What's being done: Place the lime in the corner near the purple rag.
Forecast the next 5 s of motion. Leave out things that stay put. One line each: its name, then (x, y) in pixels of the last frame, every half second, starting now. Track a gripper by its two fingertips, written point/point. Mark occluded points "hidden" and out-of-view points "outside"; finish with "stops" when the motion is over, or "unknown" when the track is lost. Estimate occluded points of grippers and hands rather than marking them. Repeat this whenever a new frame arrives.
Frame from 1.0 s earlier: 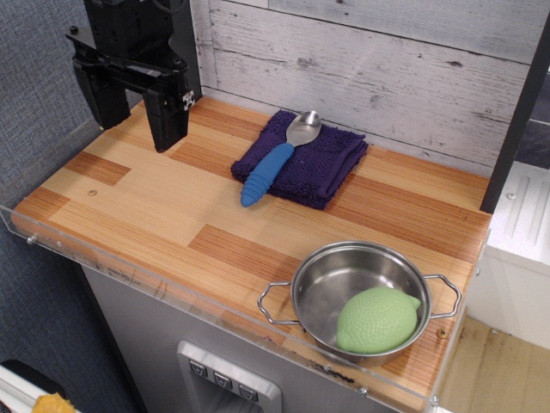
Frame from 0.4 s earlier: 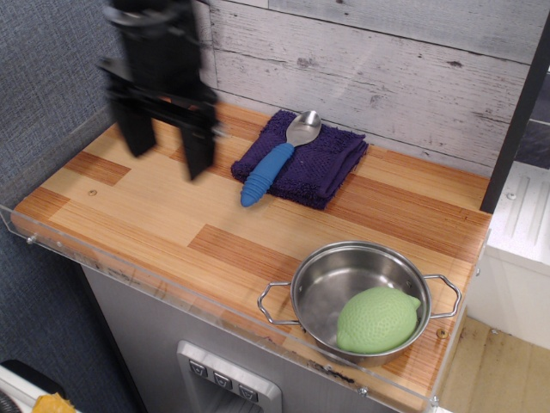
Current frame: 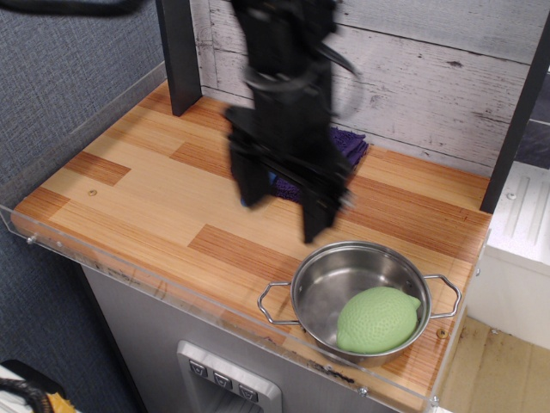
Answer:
green lime: (377, 320) (374, 317) (369, 311) (361, 299) (353, 291) (324, 200) (218, 100) (181, 114) (176, 127) (184, 128) (183, 126)
black robot gripper: (254, 200)/(315, 237) (299, 250)/(356, 298) (322, 284)/(376, 338) (316, 290)/(369, 343) (305, 293)/(353, 338) (274, 206)/(321, 240) (181, 112)/(227, 128) (147, 123)/(190, 137) (142, 139)/(183, 150) (142, 119)/(192, 131) (122, 29)/(182, 43)

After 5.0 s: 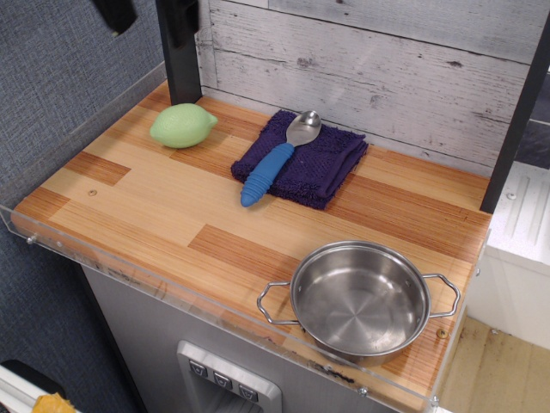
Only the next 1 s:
black robot gripper: (122, 29)/(182, 43) (150, 79)/(209, 96) (173, 122)/(227, 147)

